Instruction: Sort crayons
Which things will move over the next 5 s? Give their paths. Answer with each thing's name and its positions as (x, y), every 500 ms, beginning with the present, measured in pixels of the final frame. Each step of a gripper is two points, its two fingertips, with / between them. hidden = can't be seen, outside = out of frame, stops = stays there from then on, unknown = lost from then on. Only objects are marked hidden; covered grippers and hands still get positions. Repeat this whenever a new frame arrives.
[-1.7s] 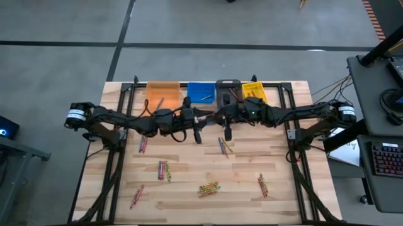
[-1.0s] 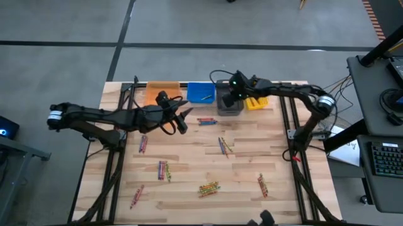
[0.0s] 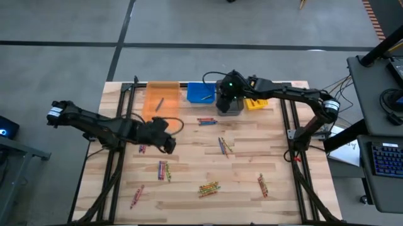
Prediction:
red crayon: (135, 199) (135, 199) (135, 199) (135, 199) (135, 199) (135, 199) (135, 199) (135, 199) hidden hidden (182, 149)
pinkish red crayon: (139, 194) (139, 194) (139, 194) (139, 194) (139, 194) (139, 194) (139, 194) (139, 194) (134, 192) (128, 189) (124, 188)
robot's left gripper: (170, 136)/(174, 139) (147, 145)/(153, 148) (146, 141)/(151, 144) (164, 154)/(165, 157) (160, 161)/(164, 164) (146, 172)/(151, 178) (140, 184)/(146, 189) (141, 187)/(146, 191) (144, 188)/(144, 188) (155, 178)/(155, 178) (180, 151)/(180, 151)
robot's right gripper: (219, 97)/(221, 93) (216, 99)/(218, 95) (220, 101)/(222, 97) (223, 95)/(226, 91) (229, 100)/(231, 97) (235, 106)/(237, 102) (233, 107)/(235, 103) (232, 109)/(234, 105) (232, 109)/(234, 105) (232, 108)/(234, 105) (227, 114)/(228, 110)

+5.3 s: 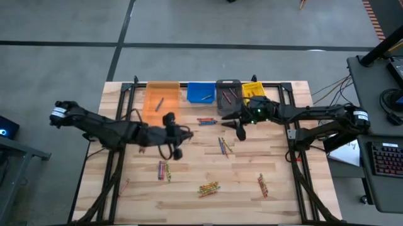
red crayon: (191, 136) (213, 122) hidden hidden (234, 96) (234, 95) (233, 95) hidden hidden hidden (233, 94)
robot's left gripper: (194, 133)/(194, 133) (213, 120)/(213, 120) (214, 117)/(214, 117) (211, 108)/(212, 113) (201, 99)/(203, 105) (192, 104)/(195, 110) (177, 120)/(180, 124) (159, 132)/(164, 136) (149, 138)/(154, 143) (145, 142)/(148, 147) (158, 132)/(161, 138)
robot's right gripper: (221, 124)/(221, 120) (214, 126)/(214, 121) (208, 121)/(209, 116) (211, 109)/(211, 109) (227, 88)/(228, 87) (227, 91)/(229, 90) (225, 92)/(228, 90) (218, 101)/(220, 99) (216, 106)/(218, 104) (220, 115)/(221, 112) (217, 125)/(218, 123)

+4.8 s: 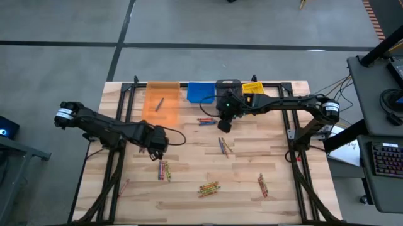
green crayon: (227, 145) (227, 145) (227, 145) hidden hidden hidden hidden (230, 141) hidden hidden (205, 88)
robot's left gripper: (152, 138)/(155, 144) (159, 126)/(162, 133) (156, 108)/(160, 115) (156, 102)/(160, 108) (156, 102)/(160, 108) (157, 102)/(161, 108) (158, 102)/(162, 108) (161, 104)/(165, 110) (176, 110)/(179, 117) (176, 109)/(178, 116) (174, 104)/(177, 111)
robot's right gripper: (218, 117)/(219, 114) (224, 139)/(225, 137) (232, 142)/(233, 141) (227, 142)/(229, 140) (228, 145)/(230, 142) (228, 146)/(230, 144) (229, 145)/(229, 145) (228, 135)/(228, 135) (206, 100)/(206, 100) (204, 83)/(204, 83) (203, 85)/(204, 84)

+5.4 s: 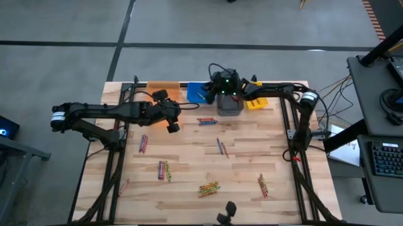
robot's left gripper: (177, 104)/(180, 111) (190, 112)/(191, 119) (203, 124)/(203, 131) (207, 123)/(206, 129) (209, 123)/(209, 129) (208, 122)/(209, 129) (207, 123)/(208, 129) (206, 124)/(207, 130) (206, 126)/(206, 132) (205, 129)/(205, 130) (204, 129)/(204, 129)
robot's right gripper: (201, 87)/(203, 84) (213, 106)/(214, 103) (224, 136)/(225, 134) (227, 143)/(227, 140) stops

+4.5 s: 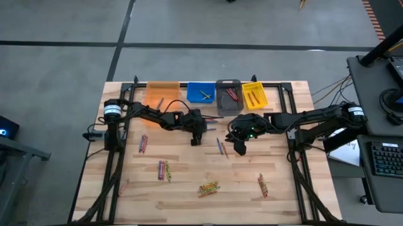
robot's left gripper: (205, 129)/(205, 130) (204, 129)/(204, 129) (189, 114)/(189, 114) (162, 99)/(162, 99) (160, 101)/(161, 102) (162, 99)/(164, 102) (182, 97)/(184, 100) (186, 97)/(187, 100) stops
robot's right gripper: (225, 140)/(226, 138) (225, 140)/(226, 138) (224, 140)/(225, 137) (224, 137)/(225, 134) (224, 137)/(225, 134) (224, 137)/(225, 135) (229, 154)/(231, 153) (251, 168)/(254, 167) (265, 176)/(268, 175) (268, 178)/(270, 176) (261, 170)/(263, 168)

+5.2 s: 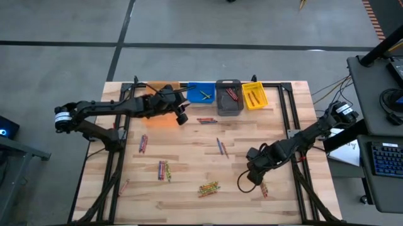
orange crayon: (225, 150) (225, 150) (225, 150) hidden hidden hidden hidden hidden hidden hidden (255, 98)
robot's left gripper: (187, 101)/(189, 104) (190, 102)/(191, 106) (190, 102)/(192, 105) (192, 100)/(193, 103) (192, 100)/(194, 103) (192, 100)/(194, 103) (192, 100)/(194, 103) (194, 98)/(195, 102) (195, 97)/(196, 100) (196, 94)/(197, 98) (197, 92)/(198, 95)
robot's right gripper: (255, 172)/(257, 169) (241, 160)/(242, 157) (227, 143)/(229, 140) (224, 145)/(226, 142) (223, 146)/(224, 144) (224, 147)/(225, 145) (225, 145)/(226, 144) (230, 123)/(230, 123) (252, 89)/(252, 89) (252, 92)/(252, 92) (251, 92)/(251, 92)

